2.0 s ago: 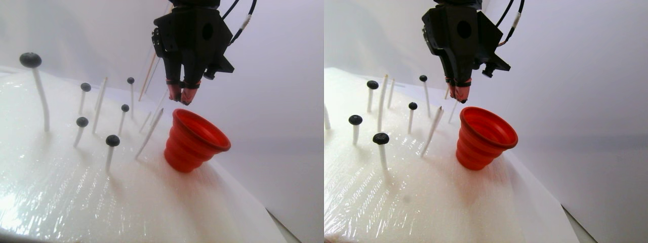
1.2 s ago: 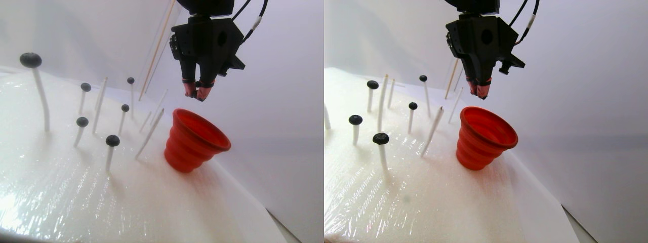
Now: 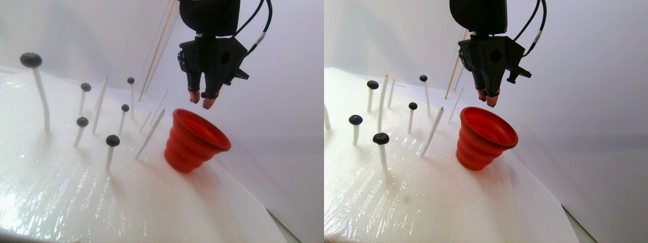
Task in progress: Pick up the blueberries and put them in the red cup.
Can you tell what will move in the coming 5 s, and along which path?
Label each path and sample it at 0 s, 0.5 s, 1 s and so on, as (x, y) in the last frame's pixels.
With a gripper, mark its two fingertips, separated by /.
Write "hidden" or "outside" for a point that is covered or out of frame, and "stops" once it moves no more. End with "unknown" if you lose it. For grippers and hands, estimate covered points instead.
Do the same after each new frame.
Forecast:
black gripper with pink tips: (194, 101)/(208, 107) (192, 100)/(204, 106) (178, 99)/(188, 105) (164, 99)/(172, 105) (151, 99)/(159, 105) (140, 99)/(148, 105) (131, 100)/(139, 107) (122, 103)/(130, 111) stops

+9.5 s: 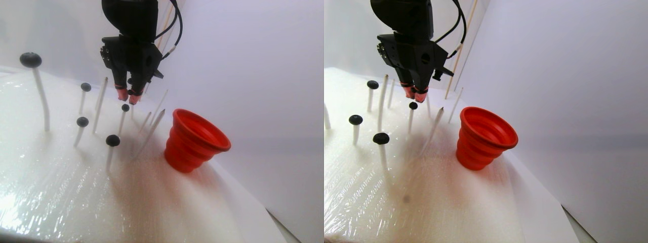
dark blueberry: (126, 107) (126, 107) (126, 107) (125, 107) (125, 107) (126, 107) (127, 107) (126, 109) (125, 105) (126, 93) (132, 84)
black gripper with pink tips: (123, 99)/(134, 103) (123, 102)/(135, 107) (123, 105)/(137, 110) (120, 106)/(133, 111) (118, 107)/(132, 112) (120, 108)/(132, 113) (120, 109)/(132, 114) (120, 111)/(132, 115) (119, 107)/(131, 111) (120, 95)/(132, 99) (126, 86)/(139, 89)

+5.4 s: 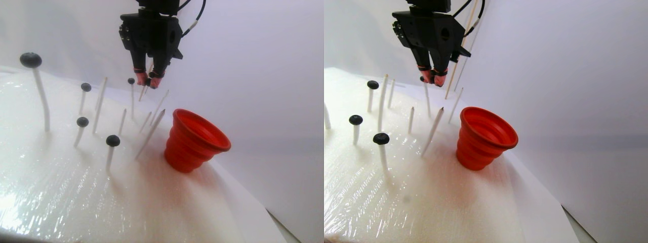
dark blueberry: (148, 82) (168, 79) (186, 79) (201, 82) (208, 90) hidden hidden hidden hidden hidden hidden
black gripper with pink tips: (142, 84)/(154, 87) (162, 81)/(174, 84) (179, 81)/(192, 84) (194, 84)/(208, 87) (202, 92)/(215, 95) (202, 94)/(218, 97) (192, 89)/(207, 94) (173, 82)/(187, 86) (154, 73)/(165, 77) (138, 69)/(150, 73) (131, 68)/(142, 72)

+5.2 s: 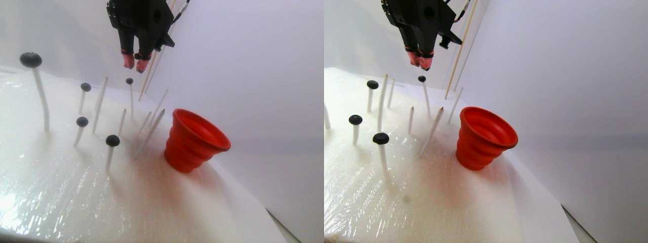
black gripper with pink tips: (129, 67)/(141, 71) (125, 73)/(138, 77) (121, 76)/(135, 80) (119, 78)/(133, 82) (119, 76)/(134, 80) (120, 77)/(135, 81) (125, 80)/(139, 83) stops

